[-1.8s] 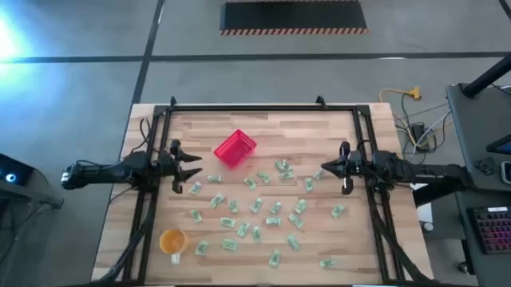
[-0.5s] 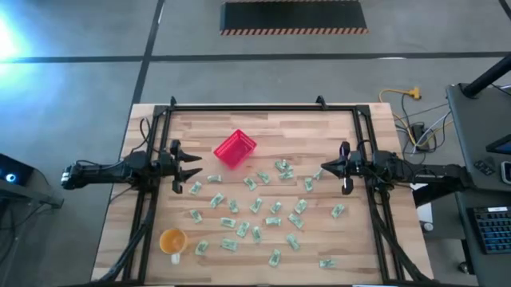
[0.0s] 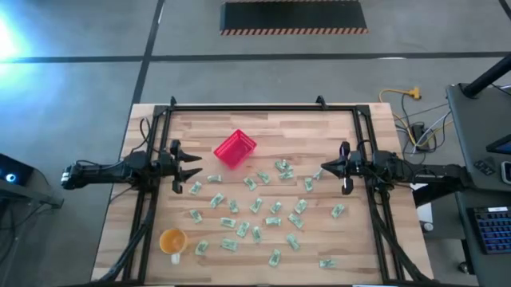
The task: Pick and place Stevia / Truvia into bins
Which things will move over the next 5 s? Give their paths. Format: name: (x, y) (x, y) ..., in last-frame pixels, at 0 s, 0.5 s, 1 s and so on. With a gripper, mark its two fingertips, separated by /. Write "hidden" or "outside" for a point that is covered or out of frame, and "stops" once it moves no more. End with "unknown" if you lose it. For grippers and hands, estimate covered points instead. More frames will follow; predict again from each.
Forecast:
robot's left gripper: (203, 161)/(203, 169) (203, 161)/(203, 169) (203, 161)/(203, 169) (203, 161)/(203, 169) (203, 161)/(203, 169) (202, 158)/(202, 167) (200, 153)/(202, 161) (191, 142)/(193, 151) (206, 159)/(207, 169) (208, 161)/(210, 169) (207, 171)/(210, 179)

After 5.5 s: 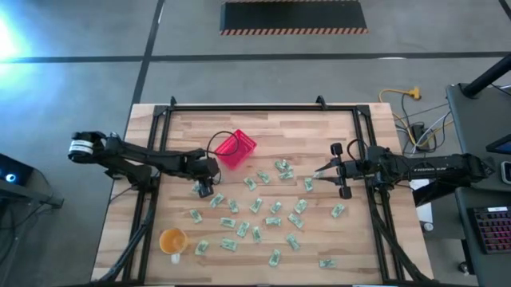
green sweetener packet: (214, 179) hidden hidden hidden (233, 151) stops
green sweetener packet: (280, 167) (280, 167) (280, 167) (280, 167) (280, 167) (280, 167) (280, 167) (280, 167) (279, 166) (277, 163) (257, 151)
robot's left gripper: (211, 171)/(213, 179) (211, 174)/(212, 180) (207, 173)/(207, 173) (228, 152)/(228, 152) (228, 143)/(229, 145) (225, 137)/(228, 145) (210, 142)/(214, 150) (208, 143)/(212, 151) (209, 144)/(213, 153) (207, 148)/(210, 156) (201, 156)/(204, 164)
robot's right gripper: (316, 178)/(315, 172) (316, 178)/(315, 173) (316, 178)/(315, 174) (316, 178)/(315, 174) (313, 170)/(312, 166) (302, 169)/(302, 163) (282, 164)/(283, 159) (279, 167)/(280, 160) (277, 168)/(277, 162) (272, 162)/(272, 161) (256, 152)/(256, 152)

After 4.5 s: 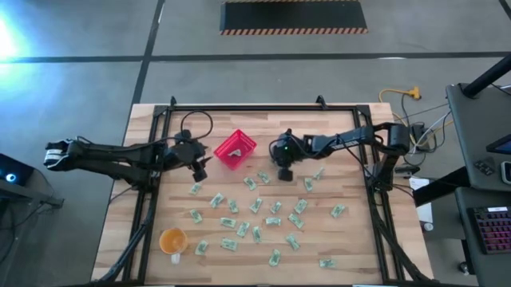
green sweetener packet: (277, 163) (257, 151) (242, 148) stops
green sweetener packet: (196, 188) (196, 188) (196, 188) (196, 188) (196, 188) (196, 188) (196, 188) hidden hidden (235, 155) (239, 153)
robot's left gripper: (207, 148)/(210, 156) (201, 156)/(204, 164) (201, 159)/(204, 166) (200, 162)/(203, 169) (196, 174)/(200, 180) (196, 179)/(200, 185) (196, 183)/(201, 189) (195, 186)/(196, 186) (207, 174)/(207, 174) (230, 151)/(230, 151) (231, 148)/(231, 148)
robot's right gripper: (272, 162)/(272, 161) (256, 152)/(256, 152) (243, 147)/(242, 146) (244, 146)/(243, 141) (256, 156)/(255, 149) (268, 163)/(267, 158) (278, 168)/(276, 163) (280, 170)/(280, 166) (274, 176)/(273, 173) (269, 176)/(268, 172) (266, 178)/(265, 172)

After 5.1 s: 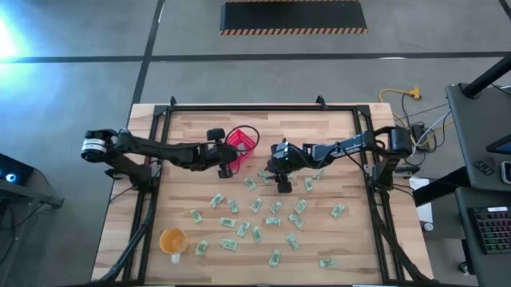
green sweetener packet: (263, 177) (263, 177) (265, 175) (264, 168) (257, 157) (250, 153) (244, 148) stops
green sweetener packet: (216, 200) (216, 200) (216, 200) (216, 200) (216, 200) (216, 200) (216, 200) hidden hidden hidden (231, 159)
robot's left gripper: (233, 148)/(233, 149) (230, 142)/(233, 150) (224, 148)/(227, 156) (223, 159)/(225, 168) (220, 177)/(221, 186) (217, 187)/(218, 196) (216, 189)/(217, 196) (214, 193)/(216, 200) (216, 196)/(217, 202) (219, 196)/(219, 196) (222, 160)/(222, 161)
robot's right gripper: (266, 178)/(265, 171) (266, 181)/(265, 173) (269, 177)/(268, 172) (268, 168)/(268, 168) (251, 155)/(251, 155) (245, 146)/(245, 145) (247, 147)/(247, 140) (262, 159)/(260, 151) (280, 158)/(279, 152) (293, 157)/(292, 151) (296, 166)/(295, 161)

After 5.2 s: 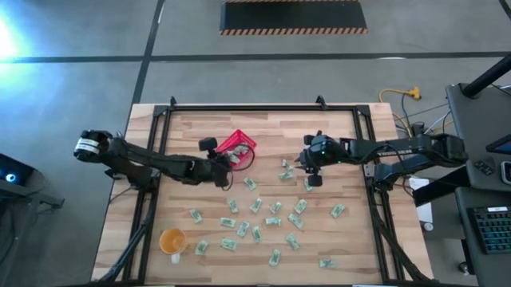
green sweetener packet: (287, 165) (287, 165) (287, 165) (286, 164) (279, 160) (252, 148) (244, 149) (238, 150) stops
robot's left gripper: (228, 153)/(228, 153) (229, 146)/(230, 149) (229, 147)/(231, 155) (225, 149)/(228, 157) (216, 151)/(219, 159) (210, 172)/(213, 180) (223, 187)/(224, 195) (214, 188)/(215, 195) (199, 199)/(201, 206) (192, 208)/(195, 215) (193, 210)/(194, 213)
robot's right gripper: (295, 167)/(295, 163) (288, 169)/(288, 164) (286, 166)/(287, 159) (287, 163)/(287, 162) (277, 161)/(277, 161) (254, 148)/(254, 148) (240, 145)/(240, 145) (242, 148)/(241, 143) (259, 170)/(256, 163) (267, 177)/(264, 172) (267, 178)/(265, 173)

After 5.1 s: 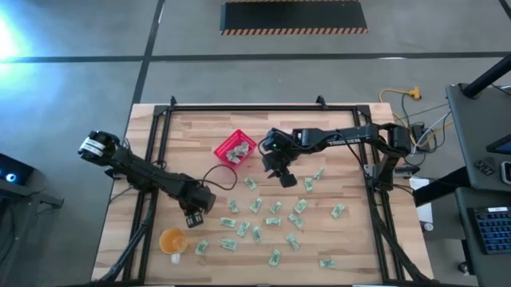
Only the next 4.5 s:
green sweetener packet: hidden (286, 175) (286, 175) (286, 175) (286, 175) (286, 175) hidden hidden hidden (246, 145)
robot's left gripper: (194, 211)/(194, 211) (204, 204)/(204, 204) (222, 164)/(222, 164) (223, 144)/(223, 144) (227, 141)/(228, 145) (224, 140)/(226, 147) (220, 140)/(222, 148) (220, 151)/(222, 160) (226, 178)/(226, 187) (225, 188)/(226, 196)
robot's right gripper: (268, 178)/(266, 173) (280, 174)/(280, 171) (287, 177)/(287, 174) (283, 178)/(283, 175) (285, 179)/(285, 176) (282, 180)/(281, 175) (282, 180)/(282, 177) (277, 177)/(277, 177) (255, 164)/(255, 164) (246, 140)/(246, 140)

